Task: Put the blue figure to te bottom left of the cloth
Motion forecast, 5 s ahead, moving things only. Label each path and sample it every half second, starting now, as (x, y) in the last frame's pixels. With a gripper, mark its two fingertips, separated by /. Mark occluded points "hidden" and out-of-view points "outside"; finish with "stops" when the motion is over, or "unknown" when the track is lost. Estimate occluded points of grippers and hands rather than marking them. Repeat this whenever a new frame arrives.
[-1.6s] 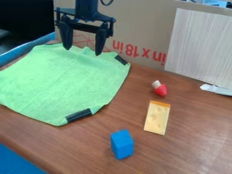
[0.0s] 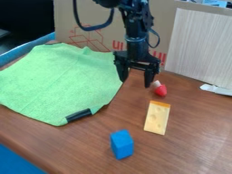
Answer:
blue cube: (122, 145) (122, 145) (122, 145) (122, 145) (122, 145) (122, 145) (122, 145) (120, 142) (106, 131) (77, 108) (47, 86)
black robot gripper: (123, 82)/(147, 88) (118, 78)/(142, 83) (102, 75)/(126, 77) (102, 81)/(126, 85) (113, 92)/(137, 101) (103, 119)/(123, 138) (99, 128)/(117, 150) (101, 137)/(118, 157) (91, 134)/(105, 145) (64, 116)/(78, 119) (34, 92)/(50, 94)

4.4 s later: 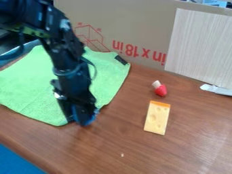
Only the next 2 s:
blue cube: (84, 114) (53, 89) (25, 75) (18, 76) (16, 77)
black robot gripper: (71, 122)/(84, 126) (39, 95)/(55, 97) (12, 81)/(29, 82) (5, 75)/(25, 76) (2, 63)/(28, 64)

